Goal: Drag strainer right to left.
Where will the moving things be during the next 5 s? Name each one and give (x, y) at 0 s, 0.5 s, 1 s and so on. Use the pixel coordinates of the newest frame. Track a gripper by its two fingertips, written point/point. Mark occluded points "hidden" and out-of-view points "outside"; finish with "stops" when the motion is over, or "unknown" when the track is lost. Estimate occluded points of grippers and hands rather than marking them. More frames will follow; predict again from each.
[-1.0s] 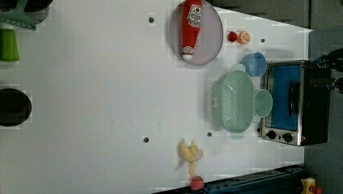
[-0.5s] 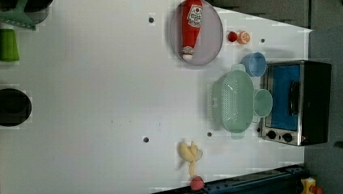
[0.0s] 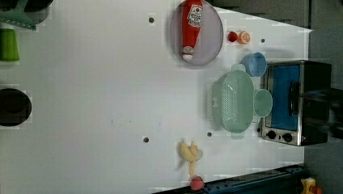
green oval strainer: (234, 102) (234, 102) (234, 102) (227, 104) (219, 107) (210, 111) (192, 112) (172, 113) (157, 113) (146, 110) (140, 111)
black robot gripper: (301, 95)/(305, 121) (232, 105)/(240, 127) (223, 92)/(226, 114) (214, 92)/(215, 115) (204, 95)/(205, 120) (194, 98)/(195, 124) (174, 98)/(176, 124) (153, 97)/(155, 123) (138, 97)/(141, 123) (125, 95)/(127, 122) (123, 99)/(126, 127)

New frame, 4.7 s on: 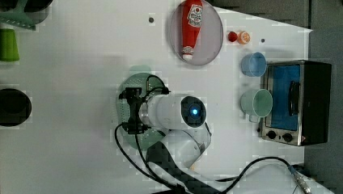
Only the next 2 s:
green oval strainer: (143, 111) (138, 111) (134, 111) stops
black robot gripper: (120, 96)/(121, 125) (126, 101)/(130, 128) (131, 104)/(137, 130) outside outside

